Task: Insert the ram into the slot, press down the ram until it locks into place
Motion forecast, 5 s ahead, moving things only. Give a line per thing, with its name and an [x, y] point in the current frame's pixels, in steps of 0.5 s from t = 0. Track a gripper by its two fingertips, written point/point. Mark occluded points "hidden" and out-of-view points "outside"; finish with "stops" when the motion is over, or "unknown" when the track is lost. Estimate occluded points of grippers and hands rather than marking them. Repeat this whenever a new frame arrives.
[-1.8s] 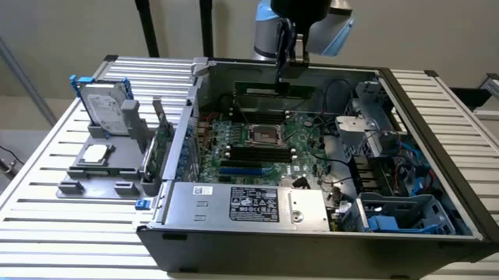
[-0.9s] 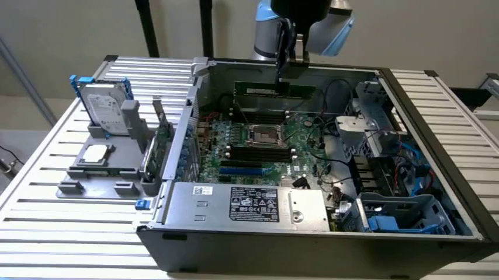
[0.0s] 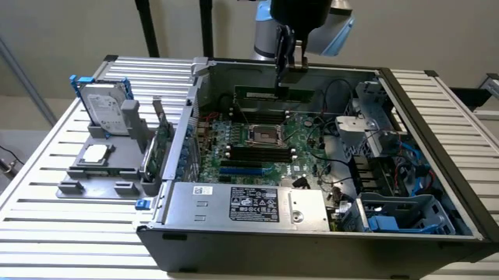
green RAM stick: [274, 94] [274, 98] [274, 103] [274, 107] [273, 110] [272, 114] [272, 118] [271, 122] [271, 126] [270, 130] [269, 133]
gripper: [284, 86]/[284, 87] [283, 90]/[284, 91] [283, 94]/[283, 95] [282, 98]/[283, 99] [281, 102]/[282, 103] [281, 106]/[281, 107] [280, 109]/[280, 110] [279, 113]/[279, 114] [278, 117]/[278, 118] [277, 120]/[277, 121] [276, 124]/[277, 125]

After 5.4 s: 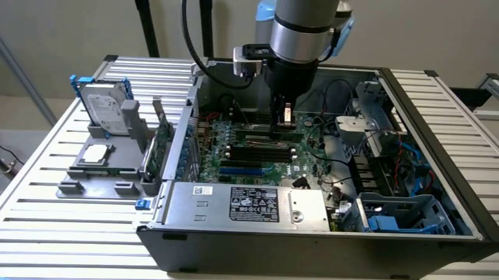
green RAM stick: [268, 136] [266, 140] [265, 142] [264, 144] [263, 147] [262, 148] [262, 150] stops
gripper: [275, 126]/[276, 127] [273, 129]/[273, 130] [271, 132]/[272, 133] [271, 134]/[271, 135] [270, 136]/[270, 137] [269, 138]/[269, 139] stops

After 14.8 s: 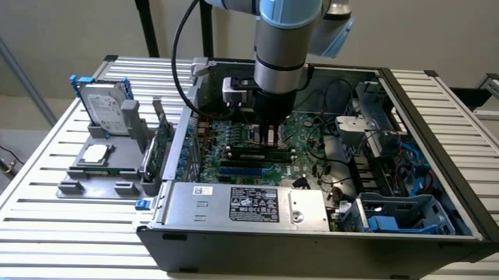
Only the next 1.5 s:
gripper: [264, 143]/[264, 143] [265, 138]/[265, 138] [267, 132]/[267, 132] [267, 132]/[267, 132]

